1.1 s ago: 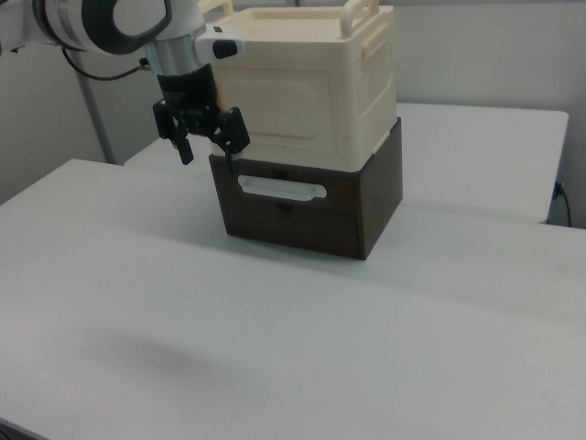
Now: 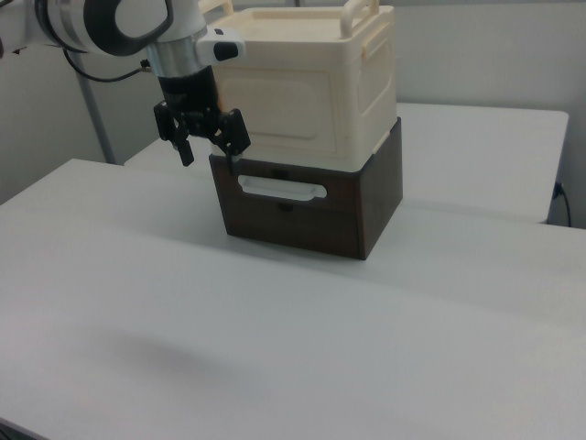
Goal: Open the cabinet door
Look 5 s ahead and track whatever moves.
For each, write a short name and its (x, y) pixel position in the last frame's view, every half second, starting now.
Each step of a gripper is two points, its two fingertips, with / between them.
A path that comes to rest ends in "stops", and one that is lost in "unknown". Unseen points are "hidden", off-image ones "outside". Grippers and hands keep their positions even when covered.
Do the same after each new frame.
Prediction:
gripper: (235, 172)/(192, 164) (235, 172)/(192, 164) (236, 169)/(192, 162) (232, 144)/(188, 142) (239, 121)/(197, 121) (240, 100)/(203, 97) (231, 94)/(196, 89) (227, 94)/(194, 89) (230, 93)/(199, 87) (227, 89)/(200, 84) (220, 89)/(211, 87)

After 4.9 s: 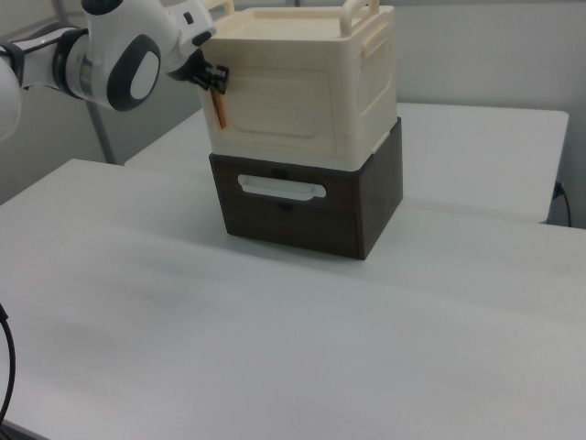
cream cabinet door with orange handle: (271, 109) (271, 109) (269, 112) (267, 116) (273, 127) (278, 137) (284, 143) (290, 145) (296, 148) stops
gripper: (225, 89)/(207, 86) (218, 88)/(211, 87) (209, 97)/(202, 96) (201, 109)/(194, 108) (214, 139)/(191, 135) (252, 166)/(210, 158) (297, 183)/(245, 171) (312, 194)/(257, 187) (297, 193)/(241, 185) (259, 174)/(210, 165) (221, 165)/(179, 157)

